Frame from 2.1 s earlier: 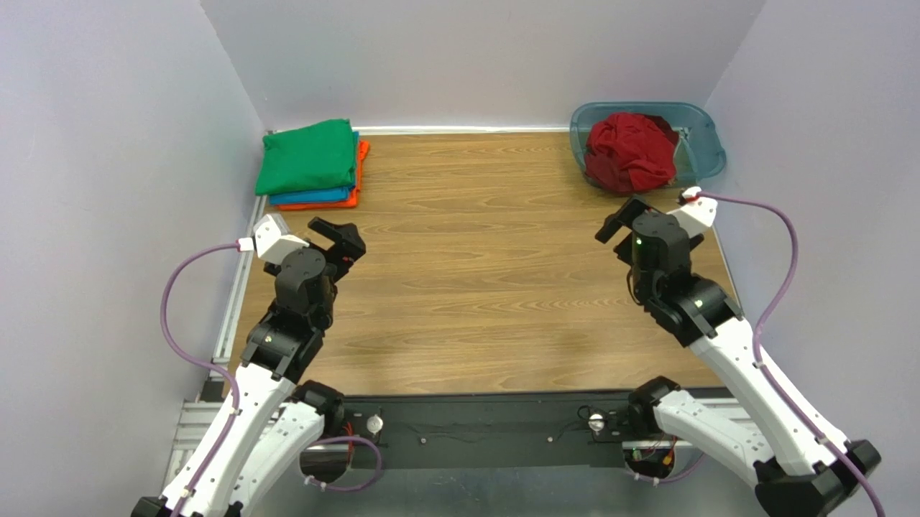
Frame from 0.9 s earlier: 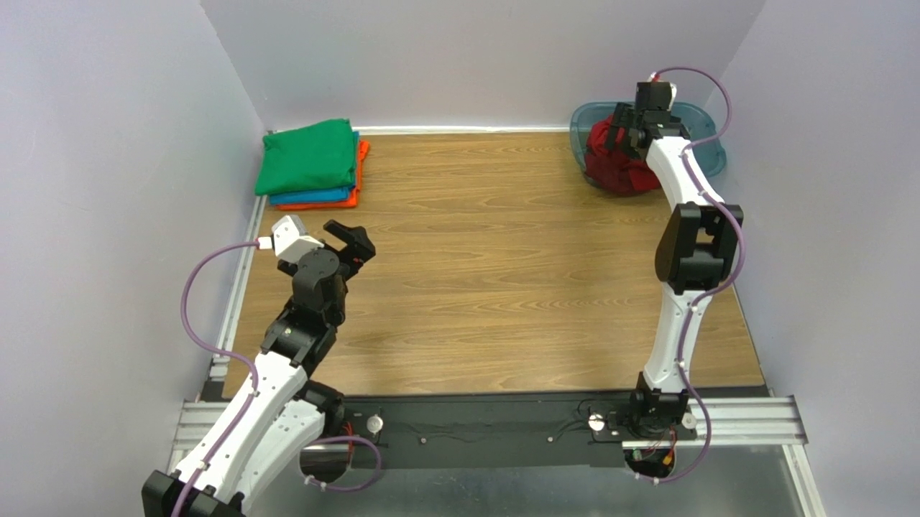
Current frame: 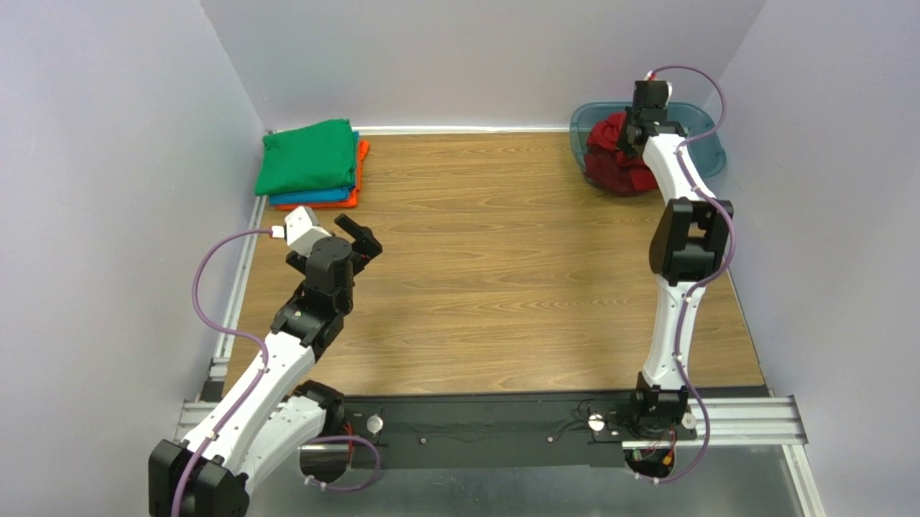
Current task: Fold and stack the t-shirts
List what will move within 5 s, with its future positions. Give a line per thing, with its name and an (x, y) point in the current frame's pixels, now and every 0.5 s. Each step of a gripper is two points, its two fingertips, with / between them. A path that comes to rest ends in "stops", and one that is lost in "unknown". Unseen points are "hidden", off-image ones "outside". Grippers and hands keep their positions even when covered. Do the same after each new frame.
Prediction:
red t-shirt: (630, 148) (635, 129) (653, 95) (594, 119) (497, 222) (495, 241) (494, 238) (494, 238) (491, 238) (487, 240) (475, 240)
left gripper: (336, 218)/(371, 228) (328, 220)/(365, 227) (316, 225)/(358, 228) (305, 238)/(354, 237) (295, 253)/(349, 246) (338, 240)/(385, 251) (400, 244)/(436, 270) (472, 247)/(493, 281) (467, 266)/(475, 289) (453, 281)/(458, 290) (424, 269)/(428, 273)
right gripper: (624, 146)/(630, 149) (655, 92)/(660, 96) (684, 53)/(690, 59) (621, 60)/(627, 67) (511, 183)/(515, 189) (472, 205)/(495, 211) (490, 222)/(518, 230) (516, 253)/(543, 263) (510, 266)/(537, 273) (500, 269)/(521, 273) (519, 249)/(527, 255)

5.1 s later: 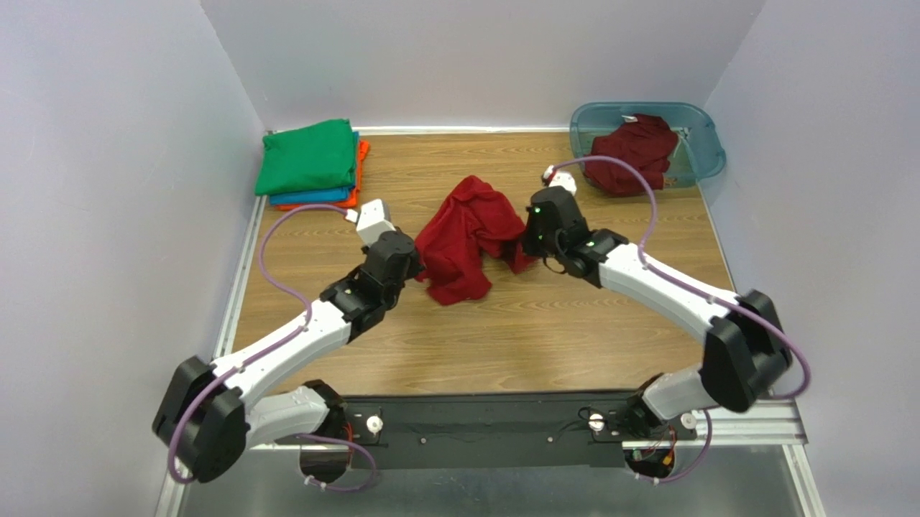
red t-shirt: (471, 240) (454, 227) (352, 279) (312, 293) (351, 293) (457, 267) (490, 254) stops
left gripper: (417, 264)/(421, 269) (328, 188)/(335, 193) (257, 185)/(266, 188) (327, 191)/(336, 195) (412, 200)/(421, 204) (565, 205)/(571, 211) (494, 158)/(519, 185) (437, 216)/(451, 255) (412, 268)/(429, 303) (415, 295)/(419, 308) (411, 296)/(414, 303)
right gripper: (525, 244)/(529, 250) (573, 168)/(578, 174) (605, 151)/(609, 157) (543, 208)/(557, 213) (495, 268)/(533, 277) (543, 263)/(576, 279) (553, 267)/(582, 281) (567, 265)/(593, 278) (578, 267)/(605, 281) (587, 265)/(610, 280) (598, 258)/(606, 267)

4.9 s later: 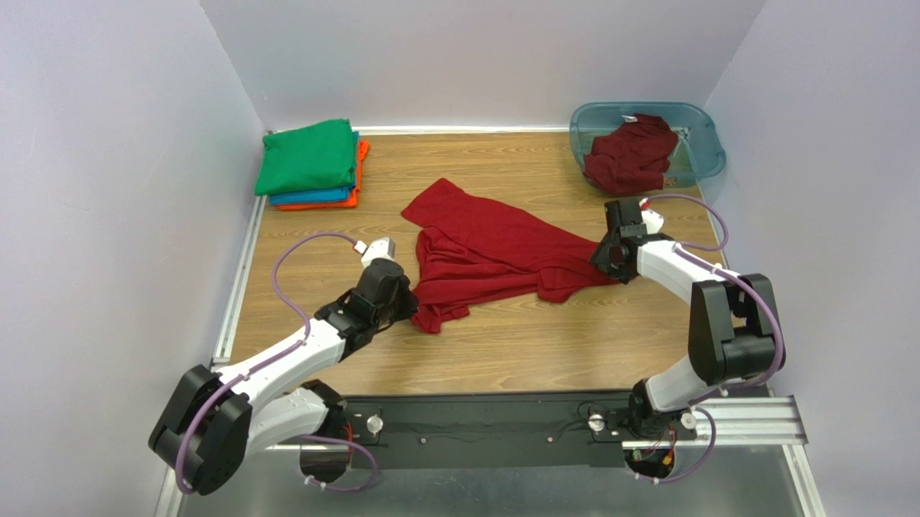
red t-shirt: (490, 254) (494, 251) (472, 207) (484, 233) (497, 255) (512, 288) (512, 289) (512, 289) (505, 277) stops
left gripper: (413, 300)/(415, 307) (402, 276)/(405, 283) (306, 185)/(315, 188) (211, 184)/(221, 186) (291, 166)/(301, 174) (378, 171)/(393, 208) (388, 189)/(408, 231) (414, 227)/(428, 267) (405, 194)/(420, 234) (397, 197)/(411, 237) (402, 231)/(418, 272)
right gripper: (597, 263)/(605, 271) (605, 240)/(611, 246) (673, 141)/(676, 148) (762, 120)/(769, 123) (693, 127)/(704, 135) (583, 194)/(616, 212) (577, 217)/(609, 236) (559, 260)/(592, 280) (554, 244)/(587, 266) (553, 246)/(586, 267) (559, 275)/(594, 296)

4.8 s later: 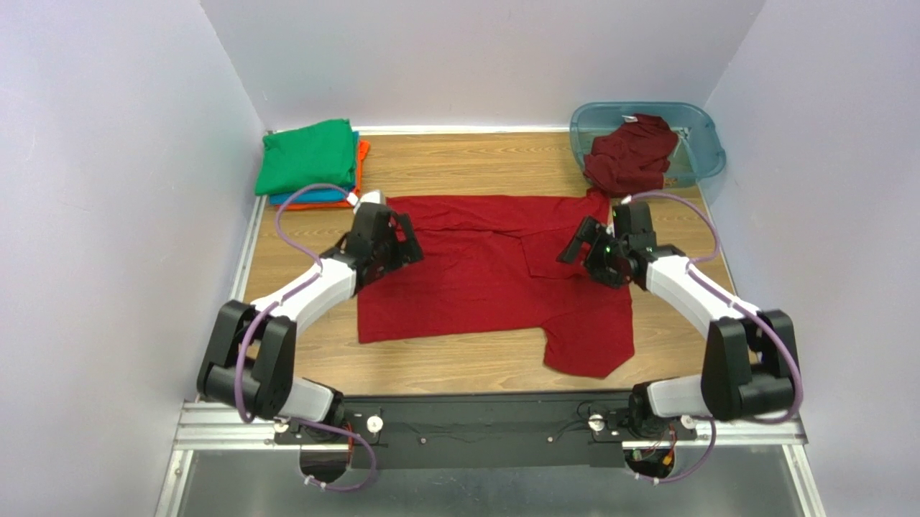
red t-shirt: (500, 273) (496, 276) (496, 289) (495, 287) (492, 263) (492, 252) stops
left gripper: (405, 215)/(421, 257) (397, 254)/(414, 296) (385, 254)/(405, 292) (395, 230)/(413, 269) (399, 196)/(416, 236) (397, 184)/(413, 224) (381, 214)/(402, 254) (370, 254)/(389, 284) (368, 271)/(379, 286) (367, 277)/(373, 284) (364, 281)/(368, 286)
right gripper: (561, 260)/(595, 280) (558, 299)/(592, 322) (566, 294)/(601, 316) (557, 280)/(594, 298) (548, 253)/(585, 268) (549, 244)/(586, 259) (558, 251)/(593, 266) (565, 266)/(600, 283) (566, 271)/(601, 288) (567, 272)/(602, 290) (569, 297)/(605, 313)

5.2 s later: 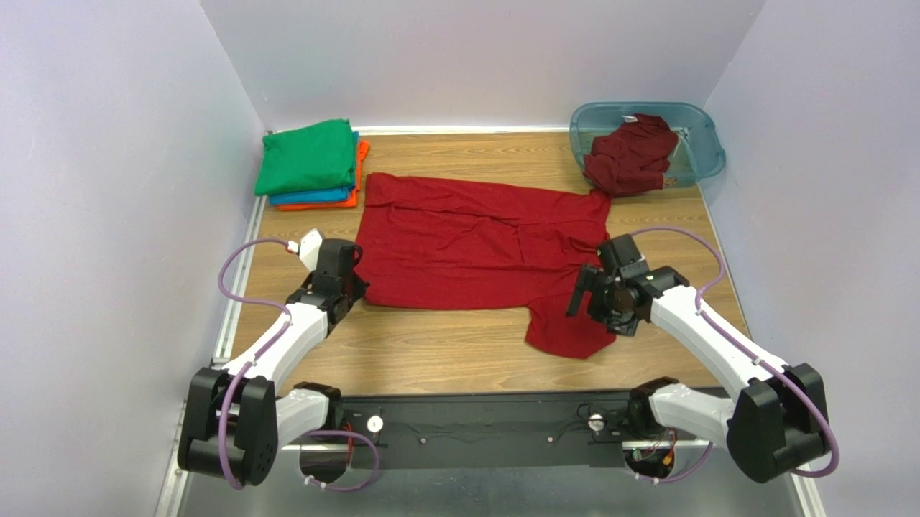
red t-shirt: (492, 253) (492, 253) (492, 254) (490, 253) (484, 240) (479, 229) (473, 247) (488, 288) (493, 298) (493, 289) (487, 288)
left gripper: (362, 283)/(367, 287) (362, 284)/(367, 289) (362, 284)/(367, 289) (362, 282)/(367, 286) (355, 250)/(359, 256) (314, 190)/(320, 194) (236, 173)/(245, 175) (177, 221)/(189, 223) (243, 186)/(254, 188) (337, 176)/(342, 181) (365, 190)/(368, 195)
right gripper: (569, 313)/(607, 329) (576, 340)/(611, 360) (586, 349)/(601, 358) (586, 336)/(594, 342) (592, 273)/(597, 279) (642, 189)/(645, 196) (726, 130)/(733, 133) (844, 144)/(855, 142) (769, 115)/(776, 118) (632, 140)/(637, 146) (593, 178)/(597, 184)

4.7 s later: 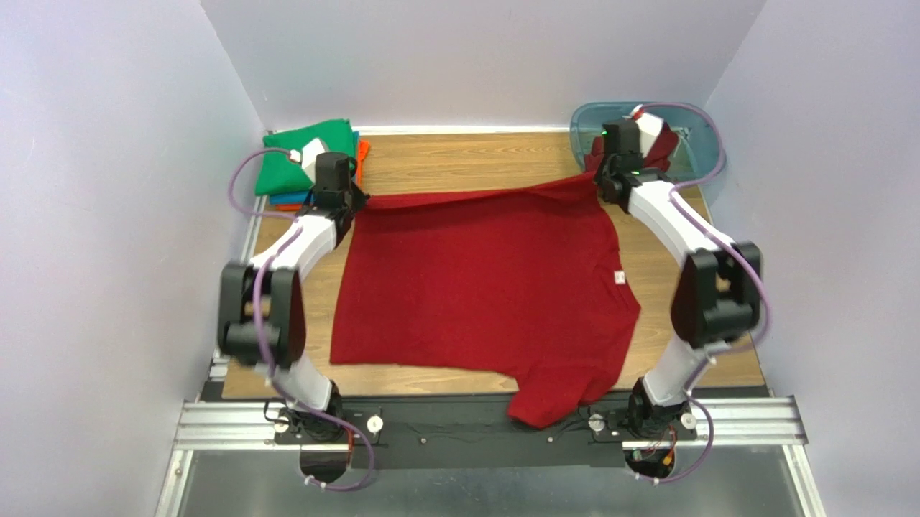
left gripper: (364, 194)/(367, 200) (365, 187)/(368, 192) (365, 187)/(368, 193) (362, 198)/(365, 204) (357, 210)/(362, 219) (341, 176)/(365, 210) (342, 200)/(371, 238) (344, 210)/(373, 247) stops
right gripper: (595, 177)/(599, 182) (591, 179)/(595, 185) (592, 193)/(596, 199) (596, 227)/(601, 233) (589, 269)/(604, 276) (564, 274)/(594, 279) (527, 292)/(557, 290) (521, 287)/(547, 284) (529, 273)/(546, 273) stops

